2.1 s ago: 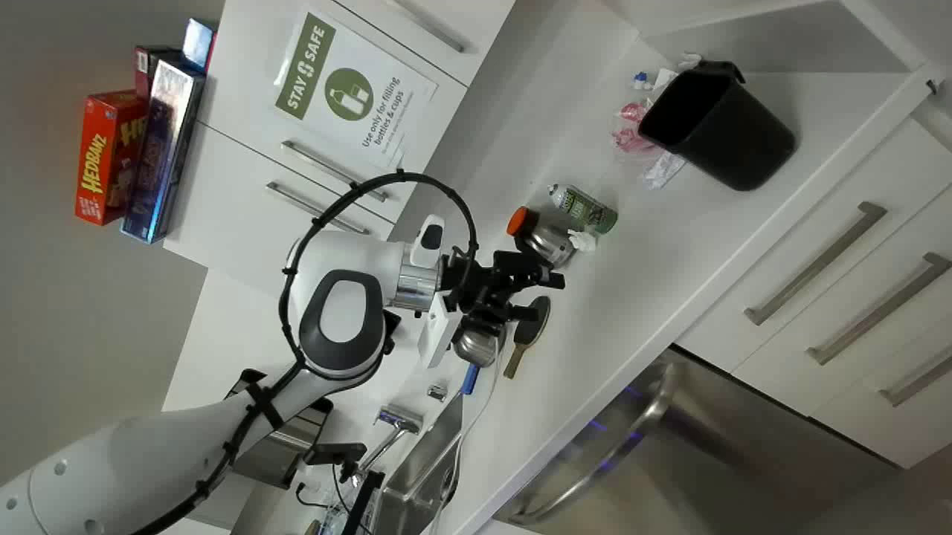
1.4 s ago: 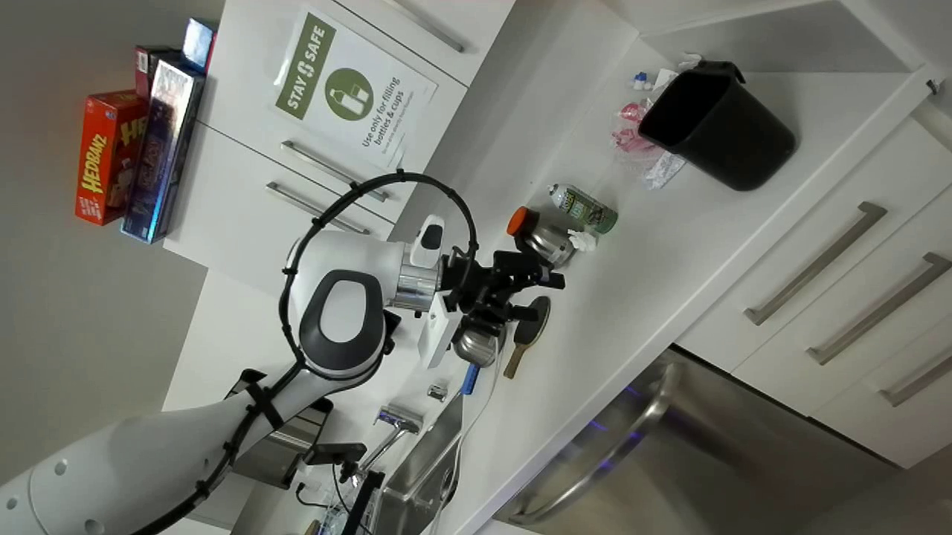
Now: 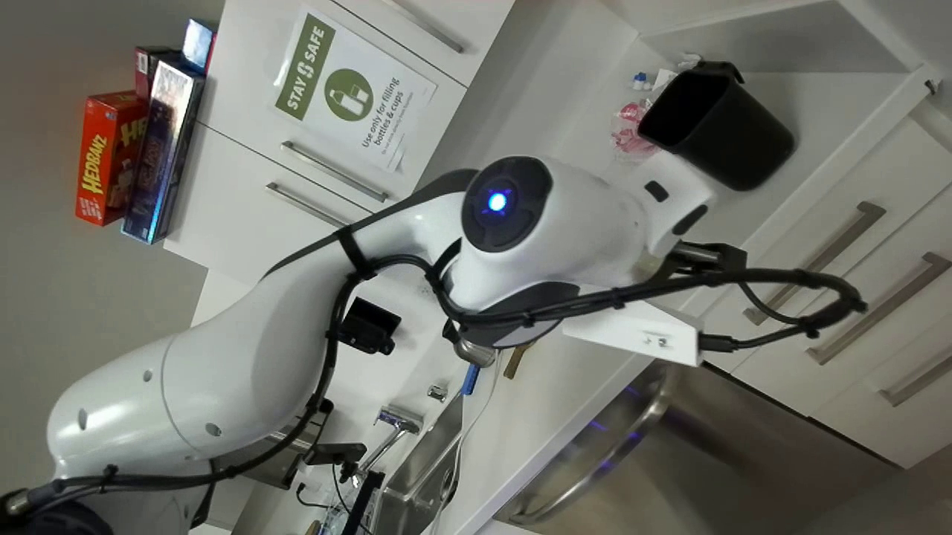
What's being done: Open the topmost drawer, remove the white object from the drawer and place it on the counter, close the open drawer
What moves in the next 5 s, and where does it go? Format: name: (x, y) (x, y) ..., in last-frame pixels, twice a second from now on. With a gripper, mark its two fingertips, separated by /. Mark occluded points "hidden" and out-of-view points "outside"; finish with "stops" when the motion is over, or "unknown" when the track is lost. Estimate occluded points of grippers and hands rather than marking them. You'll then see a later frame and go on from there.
gripper: (727, 268)/(654, 264) (742, 275)/(667, 270) (764, 294)/(690, 274) (809, 336)/(739, 302) (829, 341)/(767, 305) (827, 335)/(768, 300) (813, 322)/(765, 288) (804, 310)/(761, 277) (796, 308)/(756, 277) (780, 297)/(763, 283) (779, 296)/(771, 290)

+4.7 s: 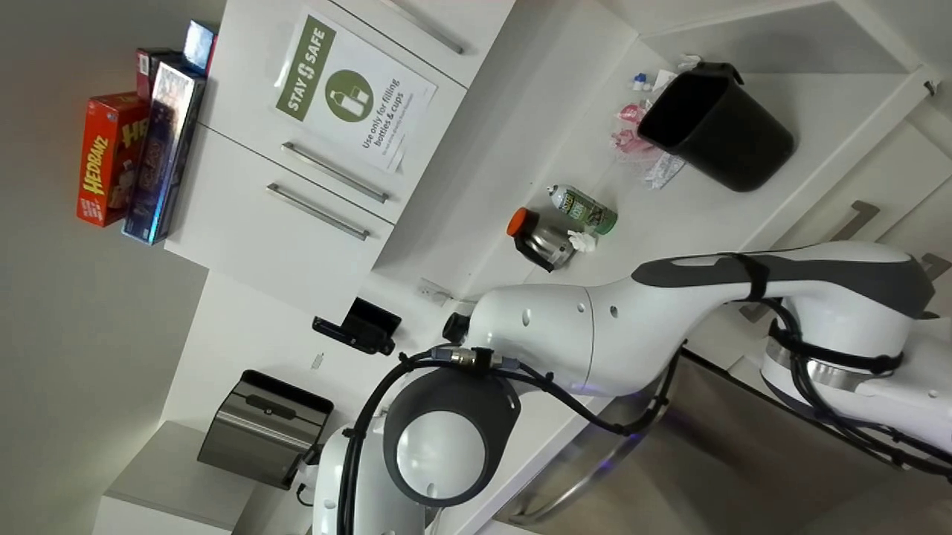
white drawer with metal handle: (806, 251) (809, 254) (825, 268) (843, 287) (856, 303) stops
white plastic funnel-shaped dish: hidden hidden (803, 290) (824, 303) (851, 321) (860, 327) stops
gripper: (779, 296)/(771, 290) (784, 300)/(777, 294) (831, 334)/(823, 326) (885, 373)/(875, 364) (938, 411)/(927, 401) outside/(943, 386) outside/(924, 392) (939, 415)/(833, 345) (814, 363)/(720, 320) (767, 336)/(689, 316) (805, 349)/(727, 336)

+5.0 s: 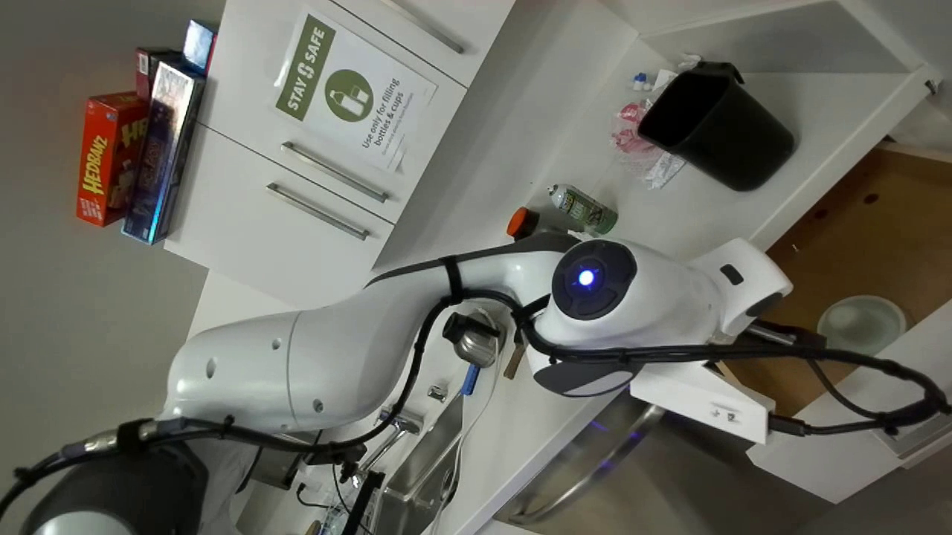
white plastic funnel-shaped dish: (860, 327) (860, 327) (860, 327) (860, 327) (862, 327) (866, 327) (869, 322) (849, 298) (763, 261) (645, 245) (589, 267)
gripper: (805, 349)/(727, 336) (854, 332)/(773, 335) (869, 326)/(788, 334) (861, 322)/(785, 335) (878, 309)/(805, 328) (890, 307)/(831, 324) (883, 306)/(845, 316) (869, 279)/(828, 289) (771, 237)/(738, 249) (640, 224)/(620, 238) (584, 255)/(570, 269)

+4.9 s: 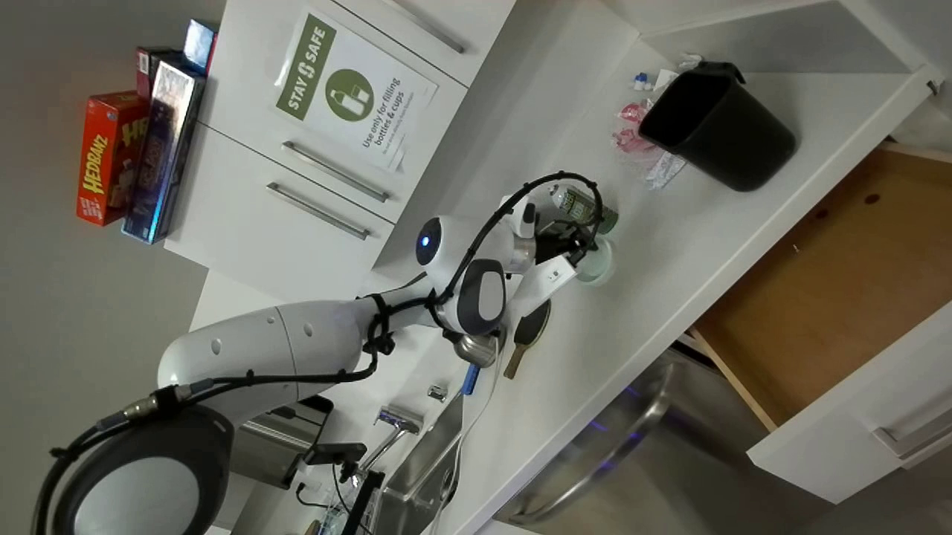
white plastic funnel-shaped dish: (591, 262) (586, 284) (599, 298) (610, 303) (610, 303) (610, 303) hidden hidden (610, 303) hidden hidden
gripper: (593, 245)/(578, 260) (582, 273)/(568, 287) (595, 281)/(580, 297) (603, 277)/(578, 302) (622, 260)/(591, 281) (664, 240)/(616, 258) (768, 280)/(685, 284) (810, 334)/(723, 322) (825, 355)/(788, 346) (875, 370)/(874, 369) (901, 366)/(900, 365)

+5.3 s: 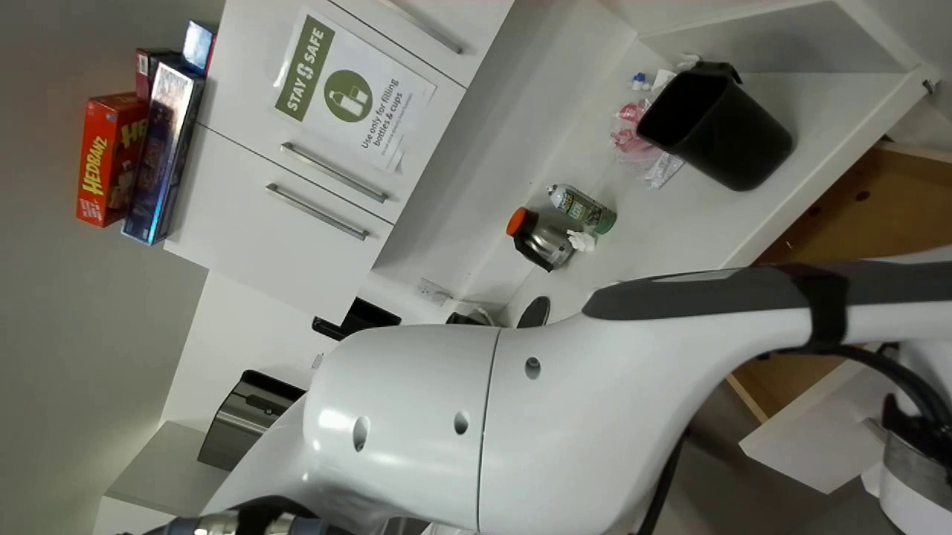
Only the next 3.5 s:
white drawer with metal handle: (855, 303) (848, 295) (842, 286) (826, 270) (809, 254) stops
gripper: (907, 365)/(907, 364) (910, 368)/(909, 368) (871, 340)/(870, 339) (806, 305)/(805, 304) (749, 284)/(748, 284) (738, 285)/(738, 285) (740, 294)/(740, 293) (690, 294)/(690, 294)

